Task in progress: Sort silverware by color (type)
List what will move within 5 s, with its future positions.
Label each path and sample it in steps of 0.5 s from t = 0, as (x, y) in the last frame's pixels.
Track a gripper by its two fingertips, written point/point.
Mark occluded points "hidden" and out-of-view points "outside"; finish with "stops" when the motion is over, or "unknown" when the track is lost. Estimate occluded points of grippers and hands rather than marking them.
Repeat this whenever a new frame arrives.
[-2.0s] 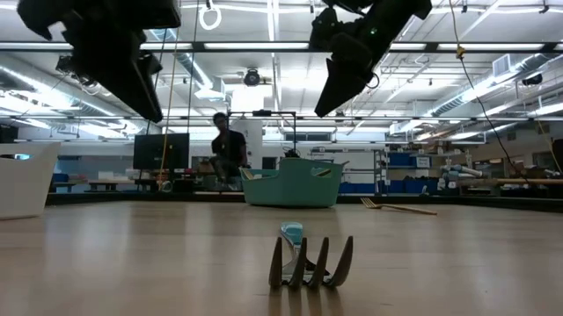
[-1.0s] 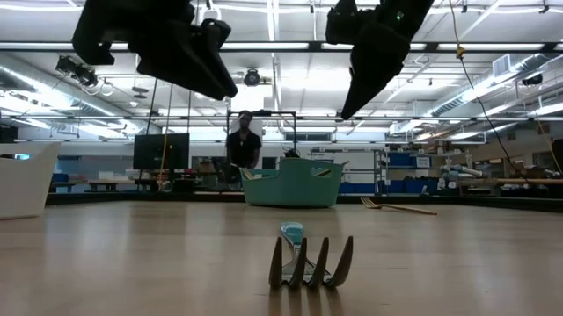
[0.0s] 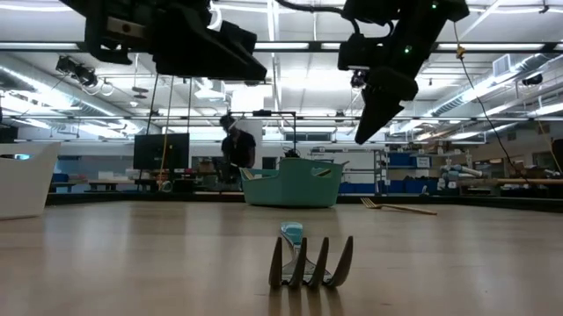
gold fork: (396, 207) (396, 207) (396, 207) (396, 207) (396, 207) (396, 207) (396, 207) (396, 207) (399, 207) (394, 203) (372, 183)
robot's left gripper: (261, 76)/(246, 74) (266, 85)/(252, 84) (269, 86)/(255, 84) (271, 87)/(258, 86) (272, 85)/(259, 84) (272, 86)/(259, 85) (262, 102)/(248, 101) (259, 107)/(245, 106) (258, 107)/(244, 105) (252, 113)/(239, 111) (232, 127)/(219, 126)
robot's right gripper: (358, 143)/(358, 140) (360, 147)/(365, 145) (362, 165)/(372, 165) (369, 172)/(379, 171) (372, 199)/(383, 195) (368, 197)/(380, 194) (368, 198)/(381, 194) (380, 207)/(394, 205) (388, 209)/(392, 209) (385, 210)/(387, 210) (367, 184)/(368, 184)

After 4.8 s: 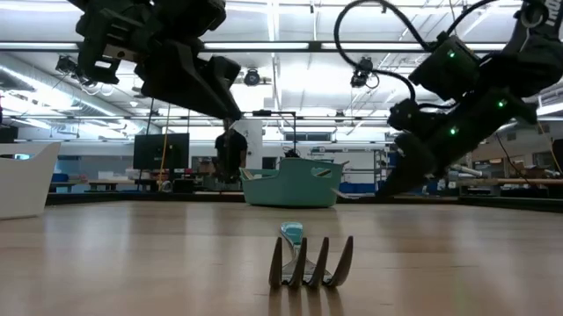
gold fork: (386, 197) (350, 164) (325, 137) (308, 133) (295, 145) (287, 165) (284, 175) hidden hidden hidden hidden
robot's left gripper: (238, 117)/(225, 116) (227, 133)/(214, 132) (227, 126)/(213, 125) (211, 135)/(195, 134) (208, 141)/(193, 141) (206, 144)/(191, 143) (207, 144)/(192, 143) (219, 137)/(205, 136) (233, 123)/(222, 121) (237, 111)/(226, 107) (247, 98)/(234, 94)
robot's right gripper: (378, 196)/(379, 196) (346, 165)/(347, 165) (321, 135)/(322, 135) (303, 132)/(304, 132) (286, 140)/(287, 139) (283, 163)/(284, 163) (284, 171)/(287, 170) (284, 155)/(289, 155) (290, 136)/(295, 137) (309, 137)/(313, 138) (328, 135)/(333, 136)

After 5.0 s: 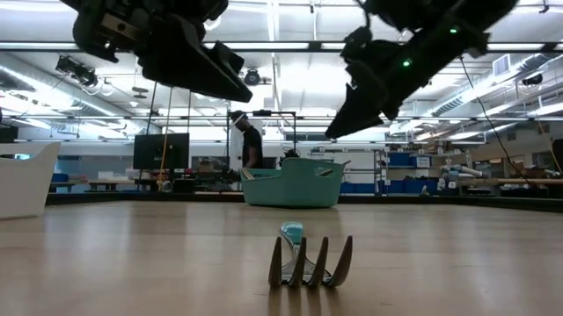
silver fork: (305, 260) (305, 260) (305, 260) (305, 260) (306, 260) (307, 260) (307, 260) (308, 260) (308, 260) (311, 261) (292, 250)
robot's left gripper: (247, 98)/(234, 94) (285, 122)/(269, 119) (279, 152)/(257, 152) (231, 156)/(208, 156) (190, 159)/(165, 161) (164, 98)/(138, 95) (150, 88)/(122, 84) (144, 82)/(117, 77) (158, 74)/(133, 68) (169, 81)/(148, 76) (164, 85)/(142, 81)
robot's right gripper: (328, 135)/(333, 136) (344, 133)/(349, 136) (353, 138)/(355, 142) (337, 153)/(334, 156) (311, 136)/(305, 141) (282, 128)/(272, 134) (235, 74)/(223, 88) (248, 160)/(225, 158) (311, 206)/(275, 200) (319, 246)/(279, 239) (316, 252)/(304, 249)

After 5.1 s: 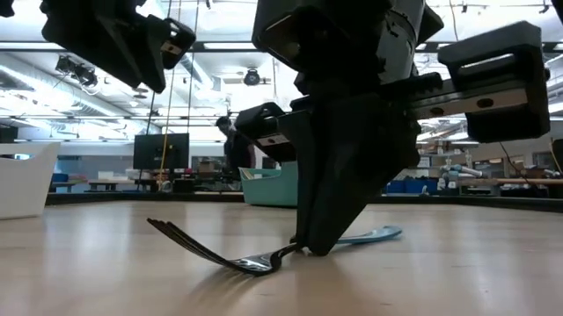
silver fork: (287, 248) (300, 236) (327, 215) (373, 173) (426, 115) (471, 109) hidden hidden hidden hidden hidden
robot's left gripper: (161, 89)/(139, 84) (153, 98)/(132, 93) (146, 138)/(119, 137) (140, 173)/(112, 177) (135, 171)/(107, 175) (141, 166)/(113, 171) (181, 158)/(158, 165) (208, 146)/(188, 154) (232, 135)/(215, 142) stops
robot's right gripper: (313, 251)/(310, 251) (312, 233)/(311, 233) (333, 219)/(333, 219) (381, 176)/(381, 176) (431, 116)/(431, 116) (496, 105)/(496, 105) outside outside outside outside outside

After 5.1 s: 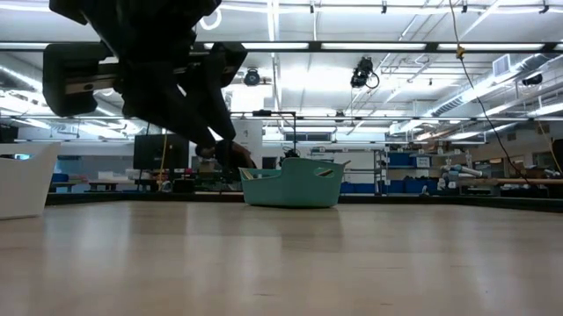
robot's left gripper: (232, 137)/(214, 144) (223, 143)/(205, 150) (224, 142)/(206, 149) (220, 79)/(203, 81) (204, 34)/(187, 28) (214, 25)/(204, 20) (200, 16)/(193, 9) (170, 42)/(163, 35) (153, 38)/(148, 30) (149, 51)/(145, 44) (149, 60)/(145, 53)
robot's right gripper: outside outside outside outside (495, 57)/(497, 63) (419, 58)/(421, 67) (407, 26)/(408, 34) (425, 41)/(425, 49) (438, 39)/(437, 47) (445, 42)/(444, 49) (442, 50)/(441, 57)

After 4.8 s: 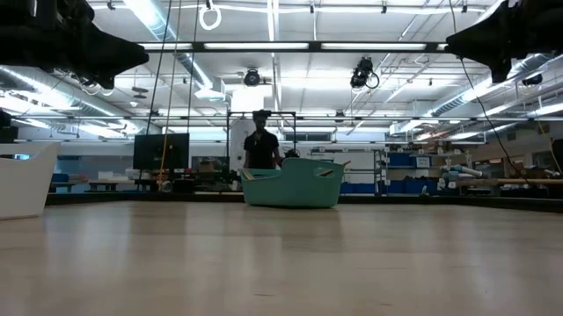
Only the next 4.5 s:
robot's left gripper: (149, 57)/(145, 51) (153, 86)/(149, 80) (153, 86)/(149, 81) (154, 81)/(150, 76) stops
robot's right gripper: (445, 42)/(444, 49) (437, 59)/(437, 66) (434, 79)/(433, 86) stops

